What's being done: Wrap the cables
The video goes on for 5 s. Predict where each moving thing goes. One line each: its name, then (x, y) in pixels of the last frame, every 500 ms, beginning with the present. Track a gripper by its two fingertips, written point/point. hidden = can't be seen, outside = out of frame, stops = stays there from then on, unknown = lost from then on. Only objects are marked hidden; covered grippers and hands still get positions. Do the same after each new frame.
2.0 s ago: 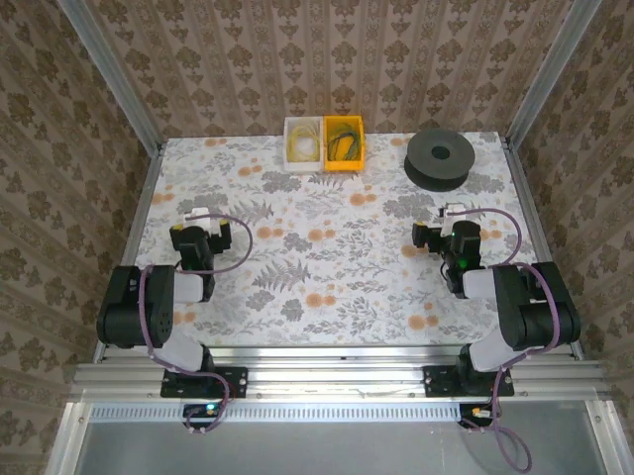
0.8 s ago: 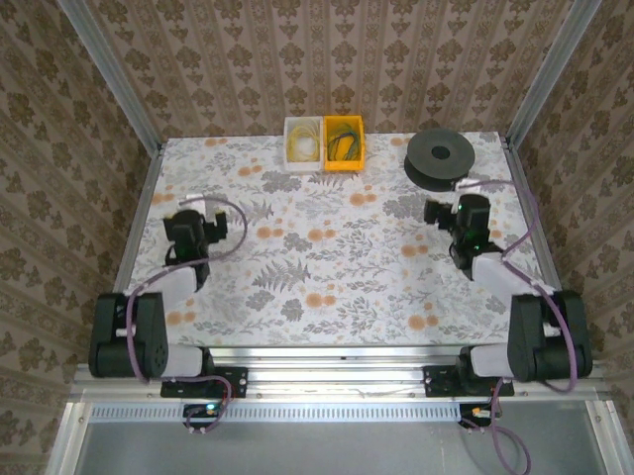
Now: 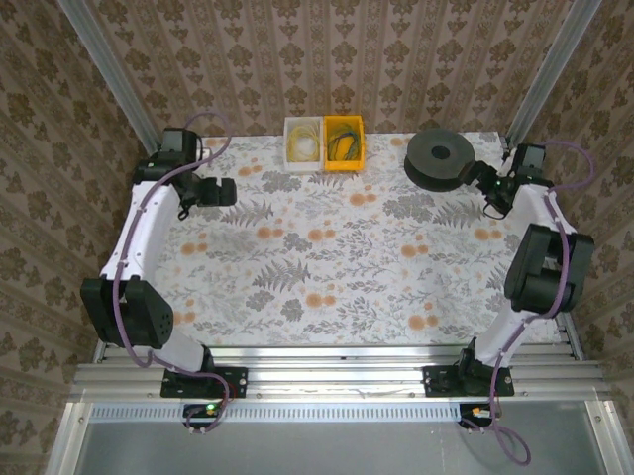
dark grey spool: (439, 159) (439, 159) (438, 159) (429, 168) (378, 203) (328, 235) (314, 242) (321, 240) (329, 237) stops
robot's left gripper: (190, 198)/(227, 197) (193, 207)/(231, 207) (194, 208)/(231, 209) (196, 208)/(234, 210) (202, 208)/(239, 211) (203, 208)/(240, 211) (205, 210)/(242, 213) (209, 209)/(245, 213) (213, 210)/(249, 215) stops
robot's right gripper: (463, 175)/(487, 195) (459, 163)/(468, 180) (461, 162)/(463, 166) (460, 165)/(460, 166) (406, 182)/(406, 183) (350, 229)/(350, 229) (346, 235)/(346, 235) (356, 233)/(357, 233) (360, 229)/(376, 244) (360, 144)/(391, 151) (333, 148)/(361, 153)

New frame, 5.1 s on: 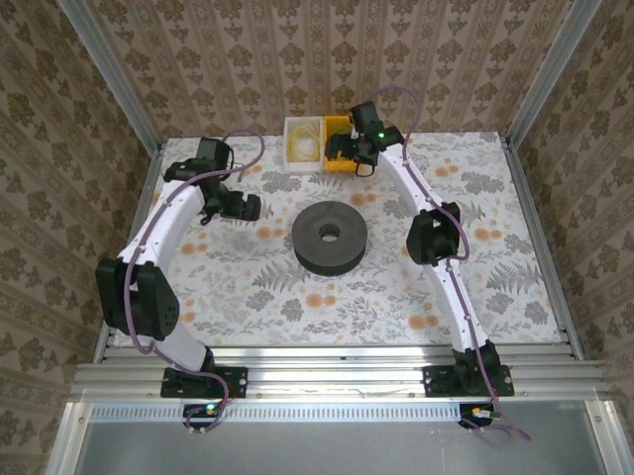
white bin with yellow cable: (303, 144) (303, 144) (304, 144) (305, 144) (308, 146) (311, 148) (315, 150) (315, 149) (313, 146) stops
yellow bin: (344, 143) (344, 143) (345, 143) (345, 143) (348, 145) (352, 147) (356, 149) (355, 149) (354, 147) stops
robot's right gripper: (333, 150)/(361, 154) (331, 151)/(355, 157) (329, 145)/(350, 153) (328, 145)/(349, 153) (330, 153)/(354, 159) (344, 158)/(370, 163) (341, 150)/(364, 156) (340, 154)/(363, 160) (337, 152)/(359, 159) stops

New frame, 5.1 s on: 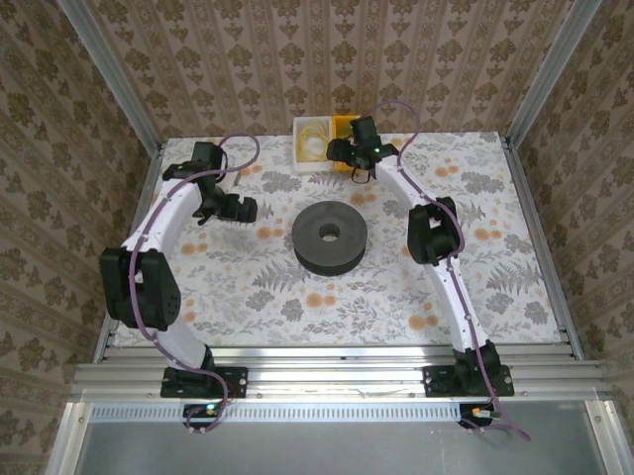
white bin with yellow cable: (312, 144) (312, 144) (314, 146) (317, 155) (306, 181) (302, 186) (301, 187) (302, 187) (306, 187) stops
yellow bin: (353, 143) (353, 143) (354, 145) (358, 152) (348, 175) (345, 182) (344, 184) (346, 186) (350, 188) stops
green cable: (352, 143) (352, 143) (353, 145) (357, 152) (347, 175) (344, 182) (343, 184) (344, 186) stops
robot's right gripper: (334, 150)/(356, 156) (334, 129)/(355, 136) (336, 141)/(356, 148) (339, 154)/(360, 159) (335, 184)/(356, 190) (320, 184)/(342, 192) (315, 174)/(334, 181) (314, 179)/(328, 186) (325, 177)/(337, 183) (327, 170)/(337, 175) (334, 170)/(337, 171)

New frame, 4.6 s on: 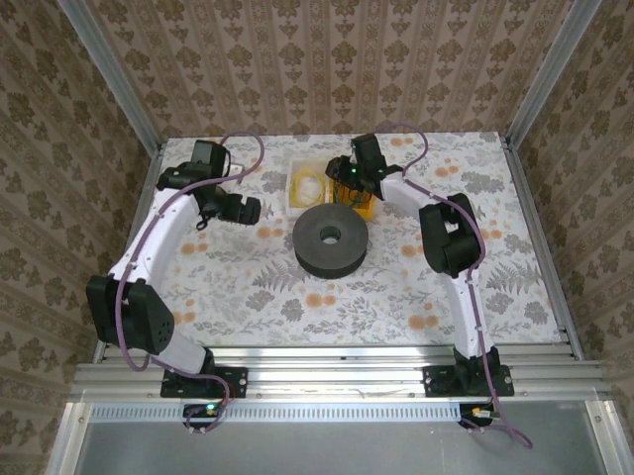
green cable: (350, 188) (348, 184) (347, 170) (341, 154) (336, 165) (335, 189) (335, 196) (330, 191) (326, 187) stops
robot's left gripper: (216, 209)/(252, 215) (216, 206)/(251, 213) (216, 206)/(252, 213) (221, 201)/(257, 209) (253, 186)/(285, 206) (271, 177)/(300, 203) (300, 185)/(317, 208) (310, 181)/(318, 197) (317, 185)/(323, 197) (319, 190)/(321, 196) (305, 192)/(305, 192)
robot's right gripper: (329, 170)/(337, 174) (335, 168)/(337, 169) (339, 148)/(340, 149) (338, 140)/(338, 141) (321, 143)/(321, 144) (329, 179)/(328, 179) (328, 189)/(327, 189) (322, 187)/(321, 186) (318, 180)/(317, 180) (316, 179)/(315, 179) (325, 180)/(325, 180)

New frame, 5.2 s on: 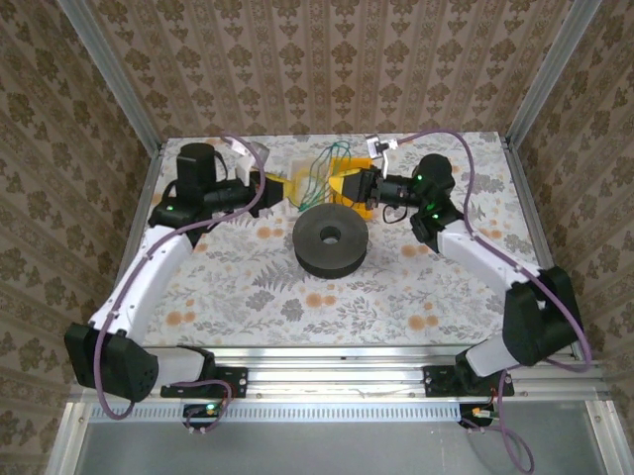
green cable: (324, 176) (327, 175) (360, 171) (348, 171) (337, 170) (326, 169) (323, 173) (319, 179) (318, 189) (321, 213) (323, 218)
robot's left gripper: (289, 185)/(289, 185) (275, 190)/(276, 191) (255, 176)/(256, 176) (266, 168)/(287, 181) (283, 163)/(294, 171) (292, 165)/(296, 169) (294, 167)/(294, 167) (288, 164)/(288, 164) (292, 178)/(293, 179) (299, 194)/(300, 195) (301, 198)/(301, 199)
robot's right gripper: (331, 180)/(331, 180) (349, 189)/(350, 189) (371, 183)/(372, 183) (357, 180)/(357, 179) (343, 183)/(343, 183) (340, 183)/(340, 183) (339, 186)/(339, 185) (342, 206)/(356, 194) (361, 171)/(381, 153) (312, 198)/(325, 175) (310, 207)/(318, 190)

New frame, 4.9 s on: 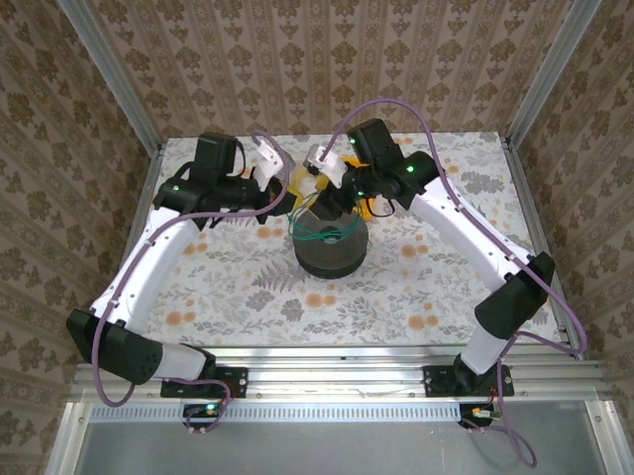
green cable: (323, 218) (323, 219) (328, 212) (348, 201) (359, 198) (359, 197) (358, 198) (354, 202) (350, 206) stops
robot's left gripper: (301, 198)/(301, 199) (301, 198)/(301, 199) (301, 196)/(302, 197) (301, 194)/(302, 195) (298, 195)/(298, 196) (269, 183)/(270, 184) (280, 180)/(281, 181) (282, 178)/(283, 179) (281, 178)/(282, 178) stops
robot's right gripper: (310, 207)/(317, 189) (317, 199)/(319, 196) (326, 189)/(326, 188) (360, 173)/(361, 172) (391, 169)/(392, 168) (378, 167)/(379, 167) (364, 167)/(371, 165) (361, 172)/(383, 166) (378, 191)/(403, 187) (371, 220)/(390, 224) (371, 216)/(385, 220)

